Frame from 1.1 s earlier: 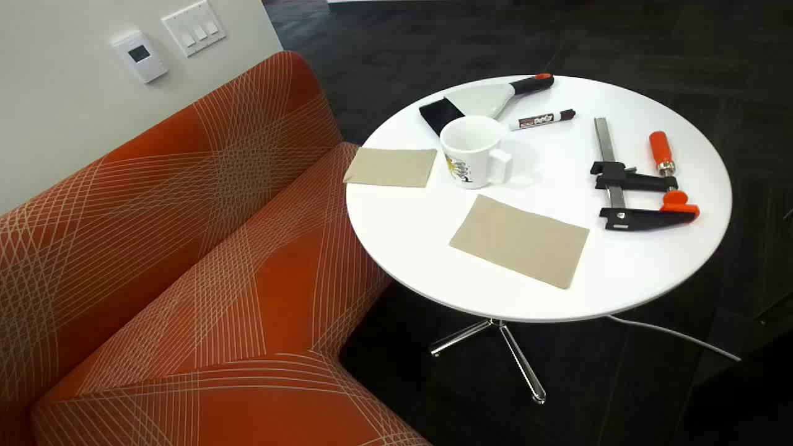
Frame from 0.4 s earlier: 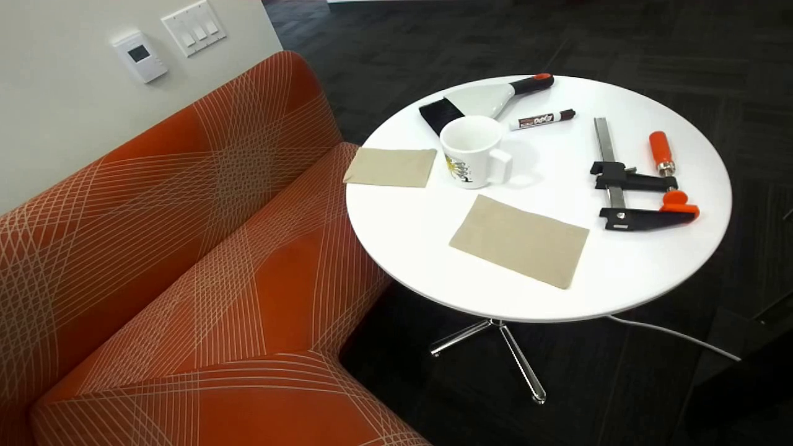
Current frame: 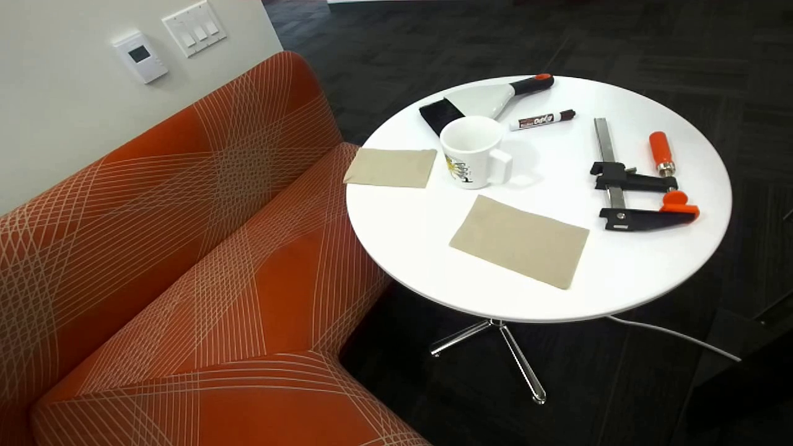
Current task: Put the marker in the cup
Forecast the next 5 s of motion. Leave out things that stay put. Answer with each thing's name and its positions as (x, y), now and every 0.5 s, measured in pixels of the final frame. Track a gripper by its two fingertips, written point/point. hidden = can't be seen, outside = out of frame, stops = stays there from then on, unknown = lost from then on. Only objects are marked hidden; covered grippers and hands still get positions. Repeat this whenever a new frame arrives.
dry-erase marker: (543, 120) (543, 120) (543, 120) (543, 120) (543, 120) (543, 120) (543, 120) (542, 120) (542, 119) (535, 115) (512, 89)
gripper: outside outside (584, 15)/(586, 36) (567, 43)/(567, 62) (563, 48)/(567, 70) (541, 72)/(549, 96) (527, 92)/(538, 115) (524, 102)/(536, 125) (527, 114)/(535, 129) (526, 119)/(528, 124) (498, 90)/(501, 94)

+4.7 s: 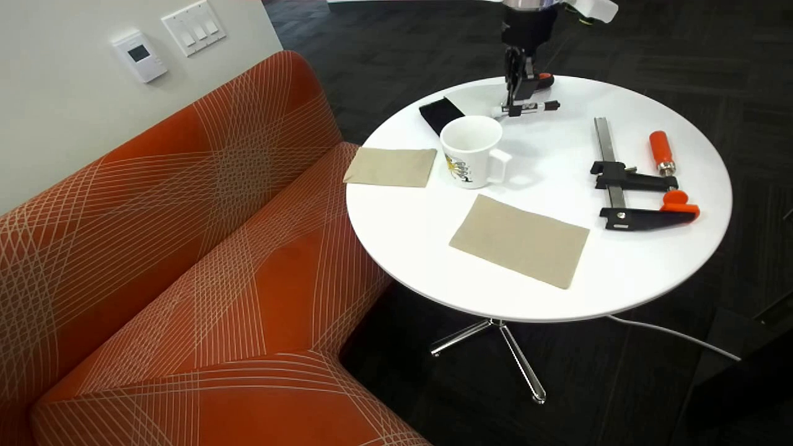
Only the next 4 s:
dry-erase marker: (525, 109) (501, 72) (488, 60) (477, 52) (469, 69) (463, 95) (463, 127) (466, 151) (467, 152)
gripper: (513, 111)/(515, 116) (488, 73)/(492, 77) (471, 58)/(476, 61) (467, 51)/(473, 54) (459, 67)/(465, 70) (453, 95)/(458, 99) (453, 112)/(463, 122) (452, 100)/(476, 124) unknown

